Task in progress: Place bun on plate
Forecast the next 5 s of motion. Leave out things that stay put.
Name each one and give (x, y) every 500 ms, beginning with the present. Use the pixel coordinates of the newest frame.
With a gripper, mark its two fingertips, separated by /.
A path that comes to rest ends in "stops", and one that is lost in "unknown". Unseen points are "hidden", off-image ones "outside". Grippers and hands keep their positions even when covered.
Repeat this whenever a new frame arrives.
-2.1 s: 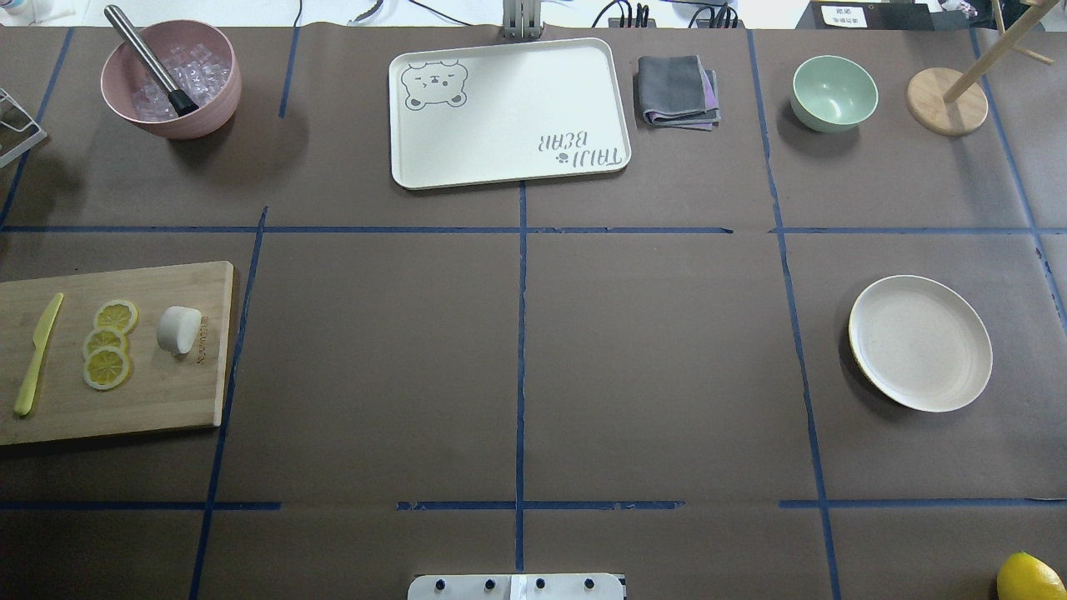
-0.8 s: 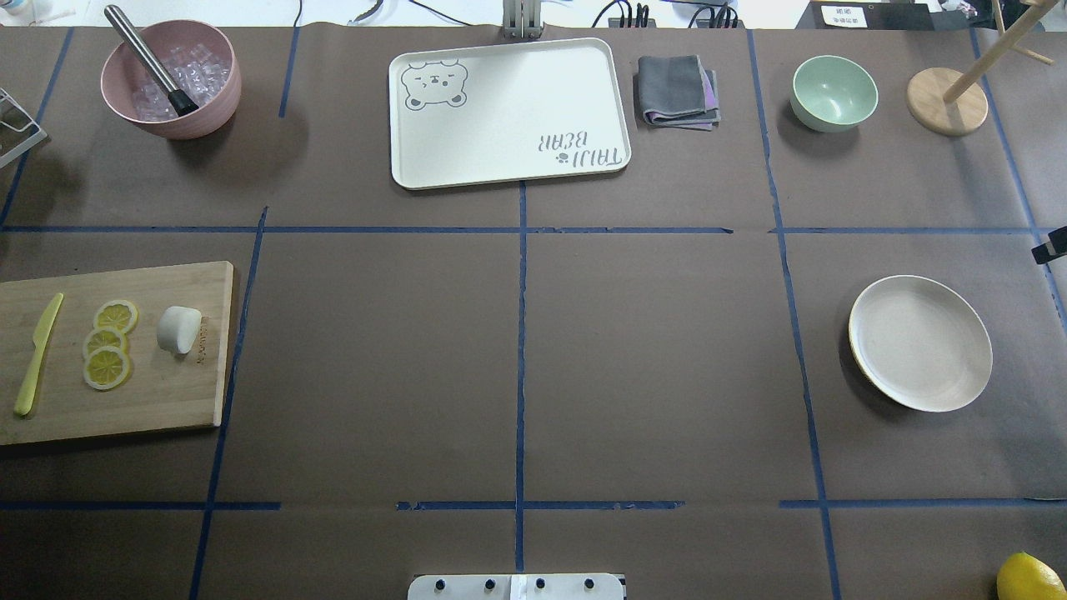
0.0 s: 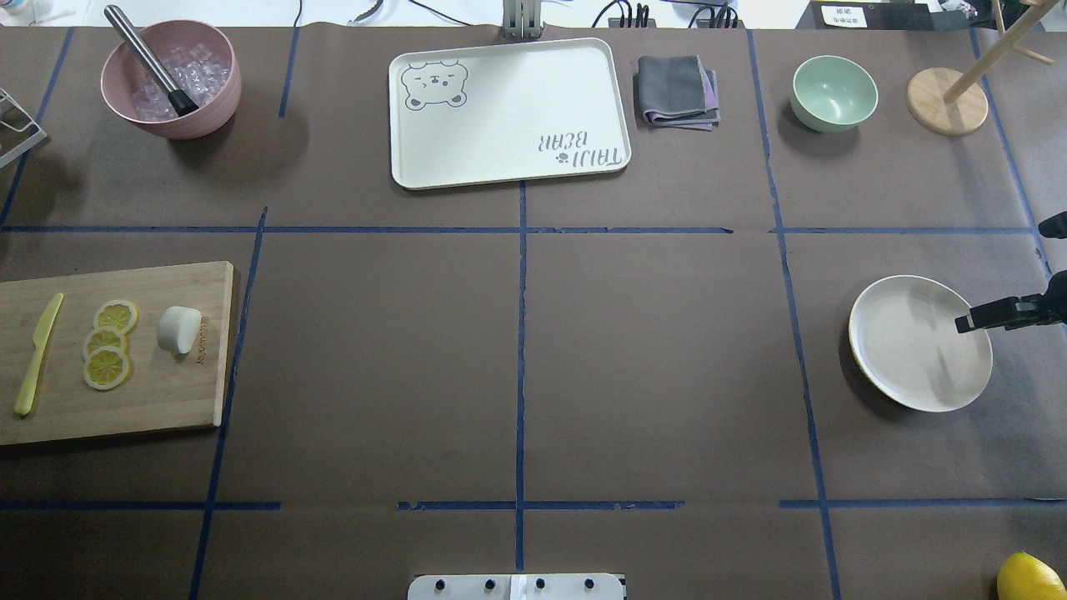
round white plate: (920, 343) (917, 344) (898, 347) (834, 315) (709, 285) (594, 294) (532, 313) (520, 316) (514, 317) stops
robot's right gripper: (957, 325)/(1003, 322) (962, 340)/(984, 339) (953, 335)/(956, 335) (896, 292)/(898, 292) (765, 251)/(767, 251) (650, 281)/(653, 280) (593, 304)/(595, 304) (570, 310)/(574, 310) (583, 287)/(627, 287) (695, 211)/(754, 196) (920, 161)/(972, 132)

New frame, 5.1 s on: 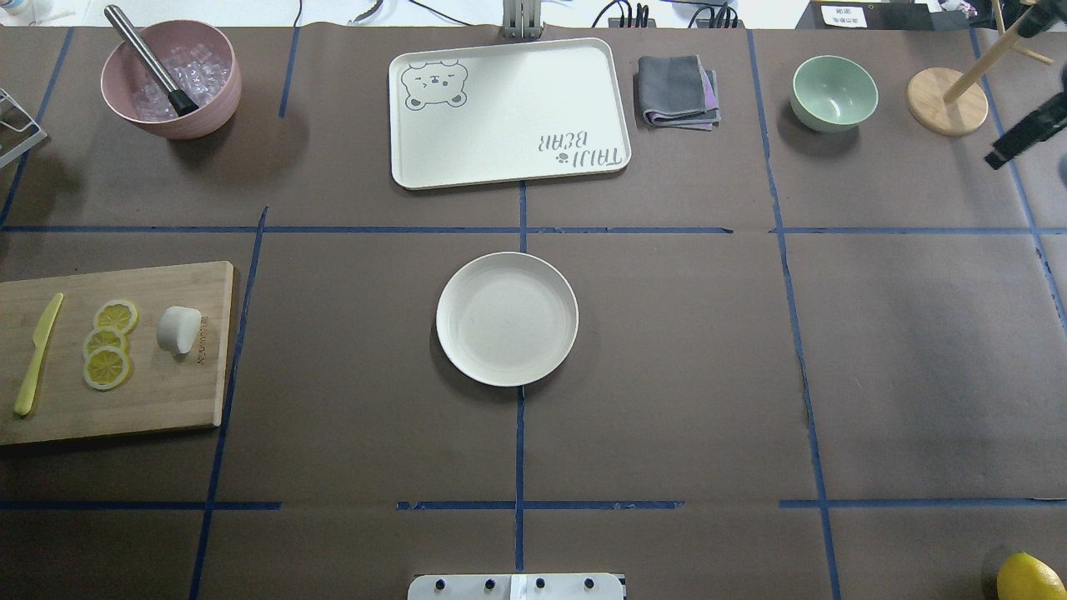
white bun: (180, 328) (180, 328) (180, 328) (180, 328) (180, 328) (183, 326) (209, 308) (337, 285) (442, 283) (475, 292) (509, 302)
robot's left gripper: outside outside outside (92, 281)/(150, 291) (157, 322)/(213, 333) (170, 329)/(205, 337) (197, 317)/(209, 319) (324, 273)/(339, 273) (477, 290)/(494, 289) (490, 308)/(533, 307) (465, 280)/(527, 278)
robot's right gripper: (985, 166)/(1036, 135) outside outside stops

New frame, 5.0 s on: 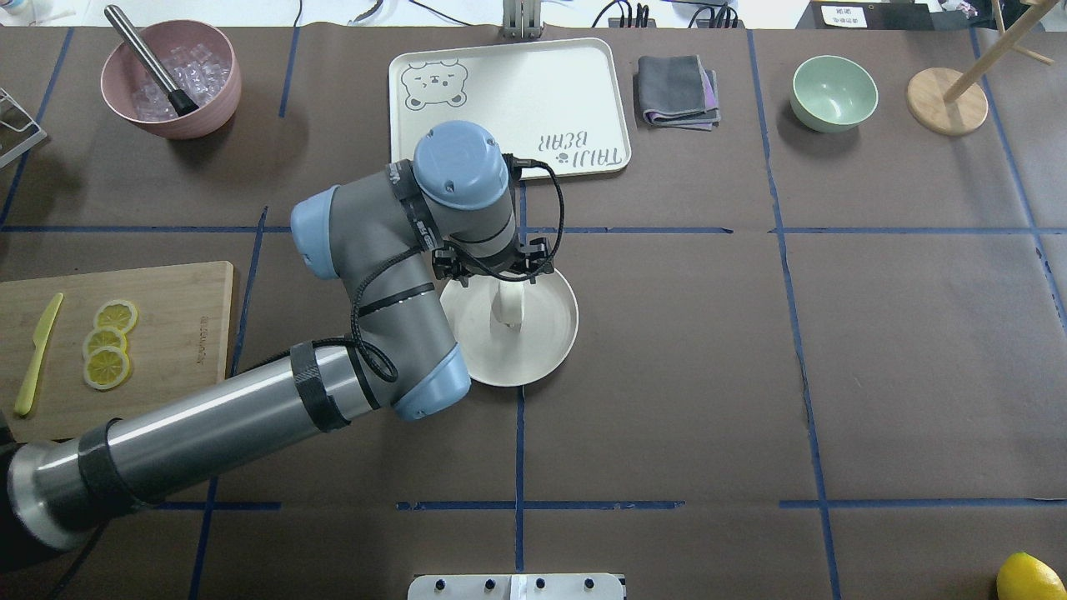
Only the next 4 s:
robot's left gripper: (465, 280)/(527, 278) (318, 227)/(384, 237) (39, 166)/(102, 185) outside outside outside outside outside outside

